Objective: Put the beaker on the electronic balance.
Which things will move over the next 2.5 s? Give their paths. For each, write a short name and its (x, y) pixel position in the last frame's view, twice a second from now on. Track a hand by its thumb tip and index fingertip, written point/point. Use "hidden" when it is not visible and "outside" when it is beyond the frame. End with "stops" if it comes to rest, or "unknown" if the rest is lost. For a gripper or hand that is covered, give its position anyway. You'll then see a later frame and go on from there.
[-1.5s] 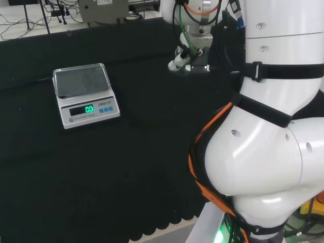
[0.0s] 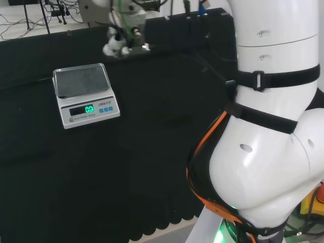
clear glass beaker: (119, 44) (92, 54) (91, 60) (89, 67) stops
robot hand: (125, 51)/(108, 52) (99, 59)/(81, 62) (99, 63)/(81, 68) (96, 69)/(78, 75) (94, 69)/(74, 75) (98, 65)/(72, 71)

